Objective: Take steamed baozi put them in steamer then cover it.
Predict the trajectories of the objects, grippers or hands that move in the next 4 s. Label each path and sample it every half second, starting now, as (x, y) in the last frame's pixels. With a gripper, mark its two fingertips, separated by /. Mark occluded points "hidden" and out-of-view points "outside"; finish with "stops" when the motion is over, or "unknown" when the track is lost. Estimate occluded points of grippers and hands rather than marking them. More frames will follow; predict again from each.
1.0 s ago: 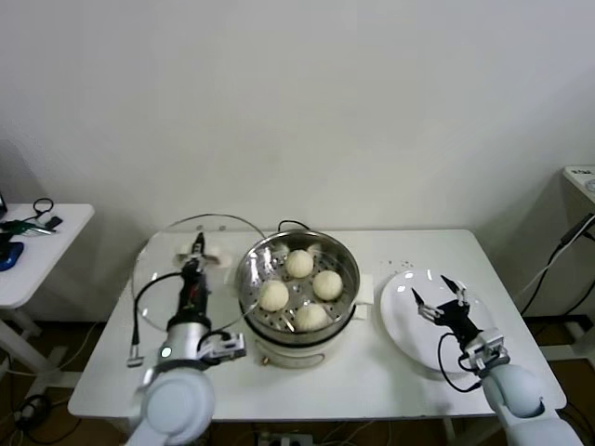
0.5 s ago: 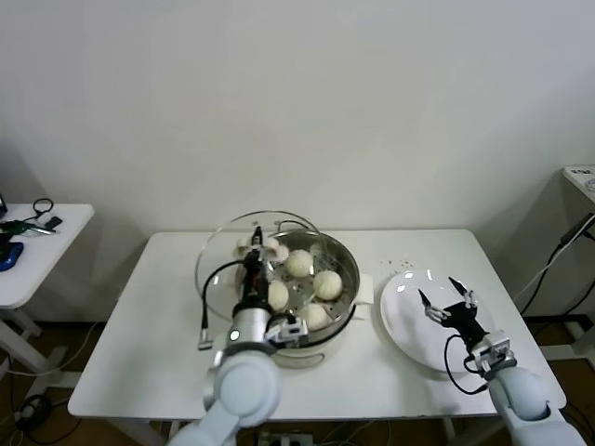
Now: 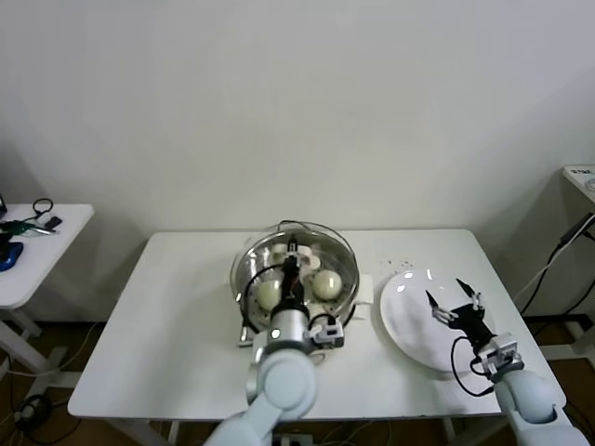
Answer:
robot's left gripper: (293, 236)/(293, 238) (301, 238)/(301, 241) (302, 243)/(302, 245) (301, 244)/(301, 247) (300, 238)/(301, 247) (290, 232)/(293, 257) (269, 237)/(279, 266) (199, 249)/(229, 273) (159, 272)/(202, 281)

